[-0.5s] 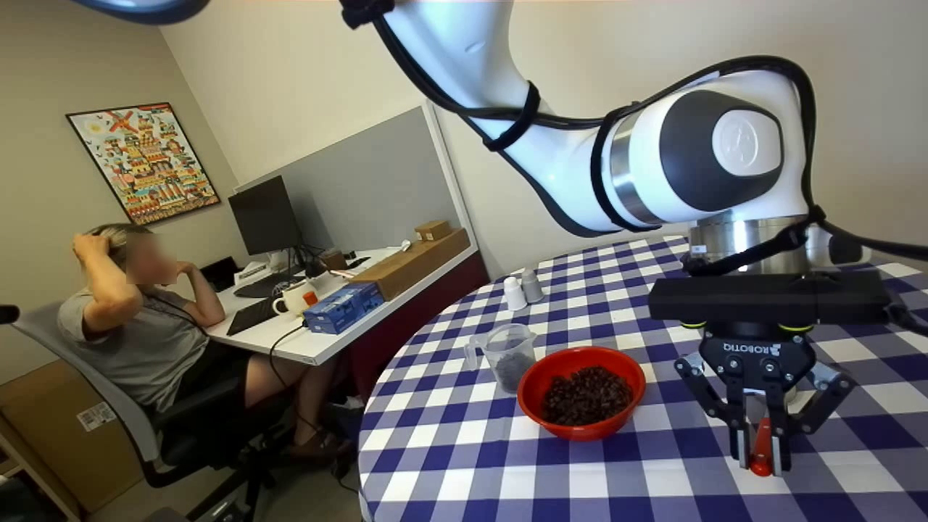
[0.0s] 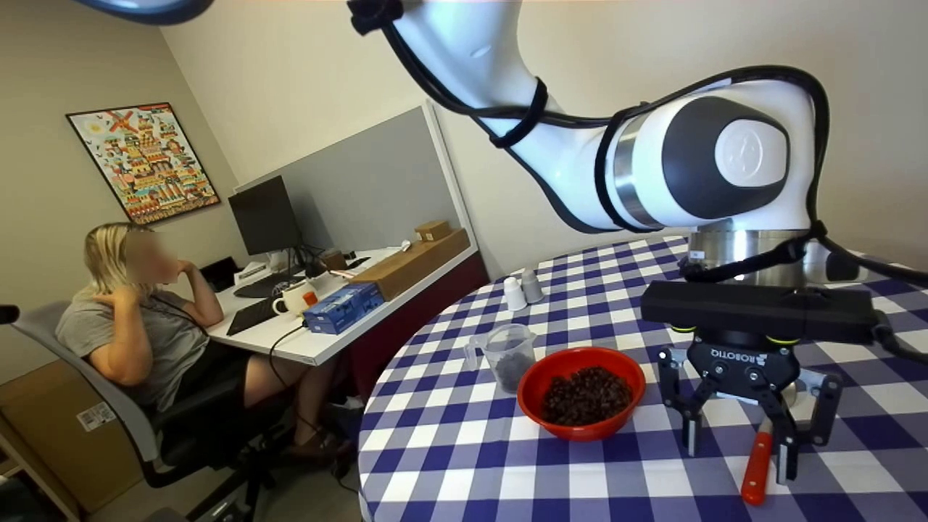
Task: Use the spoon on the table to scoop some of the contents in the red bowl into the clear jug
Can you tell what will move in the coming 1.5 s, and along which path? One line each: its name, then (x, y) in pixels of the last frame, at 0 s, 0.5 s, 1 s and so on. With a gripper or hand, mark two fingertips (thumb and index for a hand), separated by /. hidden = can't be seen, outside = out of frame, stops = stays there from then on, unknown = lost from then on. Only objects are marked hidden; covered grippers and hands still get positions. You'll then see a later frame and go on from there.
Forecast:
hand on the left: (133, 291)/(122, 289) (230, 364)/(233, 374) (239, 374)/(239, 386) (241, 380)/(238, 391)
gripper: (781, 484)/(700, 459) (722, 317)/(641, 301) (650, 219)/(579, 220) (580, 186)/(515, 191)

